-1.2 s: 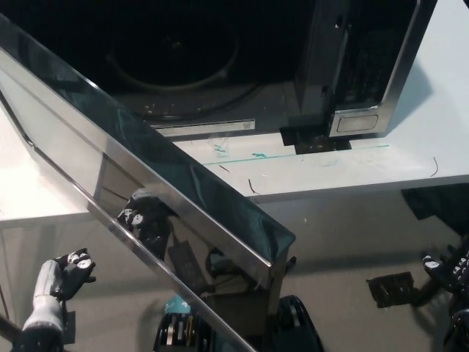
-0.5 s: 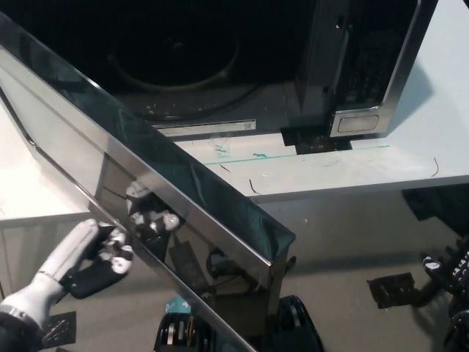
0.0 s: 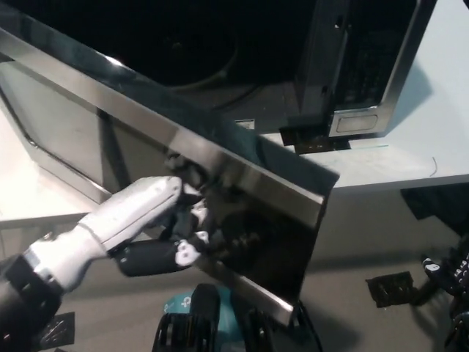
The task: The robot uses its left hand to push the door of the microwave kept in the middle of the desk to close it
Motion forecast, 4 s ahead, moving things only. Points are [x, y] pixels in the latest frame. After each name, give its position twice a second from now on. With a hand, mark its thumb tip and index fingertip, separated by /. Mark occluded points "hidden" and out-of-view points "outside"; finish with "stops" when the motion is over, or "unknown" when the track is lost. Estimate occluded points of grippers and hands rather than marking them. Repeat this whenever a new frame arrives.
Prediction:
microwave door: [166, 158] [185, 112] [177, 75] [173, 71] stops
left hand: [204, 237]/[199, 217] [206, 168]/[210, 150] [189, 111]/[184, 97] [185, 87]/[179, 73] [150, 192]/[139, 188] [106, 243]/[95, 244] [93, 264]/[85, 262] [97, 261]/[88, 261] [95, 258]/[85, 260]
right hand: [424, 258]/[451, 250] [424, 267]/[450, 260] [424, 279]/[451, 264] [424, 286]/[447, 267] [424, 280]/[450, 266] [420, 271]/[445, 257] [423, 266]/[445, 259] [427, 264]/[453, 254] [435, 261]/[449, 250]

